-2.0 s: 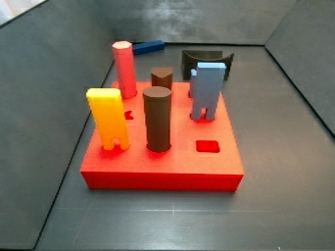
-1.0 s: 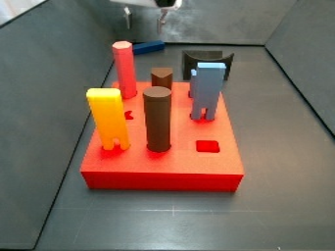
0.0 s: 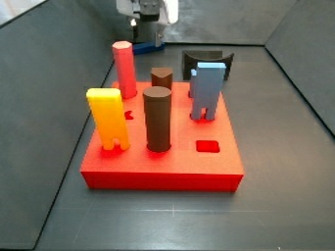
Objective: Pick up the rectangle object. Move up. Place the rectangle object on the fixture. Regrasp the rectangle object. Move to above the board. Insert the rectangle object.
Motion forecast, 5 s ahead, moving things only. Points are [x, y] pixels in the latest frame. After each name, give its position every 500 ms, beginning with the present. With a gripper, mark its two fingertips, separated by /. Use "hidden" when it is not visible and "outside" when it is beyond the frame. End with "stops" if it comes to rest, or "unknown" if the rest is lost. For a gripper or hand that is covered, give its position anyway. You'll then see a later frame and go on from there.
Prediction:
dark blue rectangular bar: [146, 48] [146, 48] [146, 49] [146, 50] [145, 43] [144, 37] [144, 23] [144, 9] [145, 3] [162, 1] [185, 9]
gripper: [158, 46]/[137, 40] [158, 55]/[140, 48] [153, 54]/[145, 51] [154, 54]/[146, 51] [154, 54]/[146, 51] [154, 40]/[146, 38] [155, 27]/[146, 25] [154, 9]/[145, 8] outside [174, 2]/[159, 2] [193, 9]/[177, 10]

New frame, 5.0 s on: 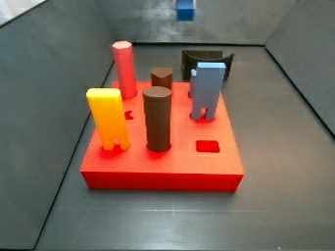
dark blue rectangular bar: [185, 9] [203, 10] [208, 5] [213, 1] [212, 17] [211, 41] [209, 55] stops
gripper: [193, 9]/[177, 10] [210, 11]/[193, 12] [223, 7]/[206, 8] [222, 6]/[206, 7] [218, 30]/[203, 29] [216, 56]/[202, 55] [226, 55]/[195, 53] [232, 29]/[198, 28] [241, 10]/[204, 7] outside outside

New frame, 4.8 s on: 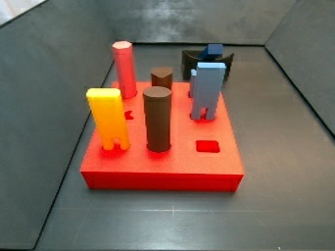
dark blue rectangular bar: [209, 55] [209, 55] [209, 55] [209, 55] [209, 55] [209, 55] [209, 55] [209, 55] [207, 51] [206, 29] [204, 3]
gripper: outside outside outside outside outside outside [232, 23]/[197, 22] [229, 46]/[196, 46] [218, 53]/[203, 53] [215, 30]/[199, 31] outside

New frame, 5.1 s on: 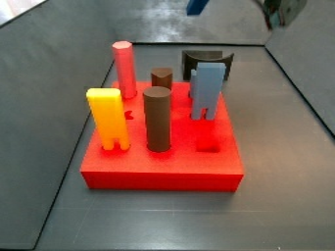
dark blue rectangular bar: [203, 0] [195, 0] [171, 0] [165, 0] [160, 0] [173, 12] [187, 24] [200, 35] [225, 42] [233, 71] [231, 93]
gripper: outside outside outside outside outside outside outside outside [253, 5]/[213, 4] [255, 56]/[221, 55] [250, 78]/[219, 77]

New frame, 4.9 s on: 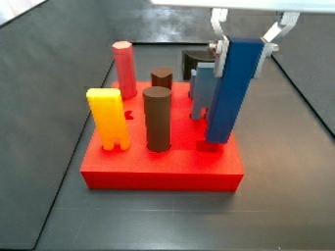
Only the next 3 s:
dark blue rectangular bar: [232, 91] [227, 100] [227, 100] [227, 100] [226, 100] [220, 112] [213, 127]
gripper: [252, 76]/[221, 75] [246, 86]/[217, 85] [246, 87]/[216, 85] [246, 87]/[216, 86] [245, 87]/[215, 85] [232, 98]/[203, 96] [228, 119]/[201, 117]

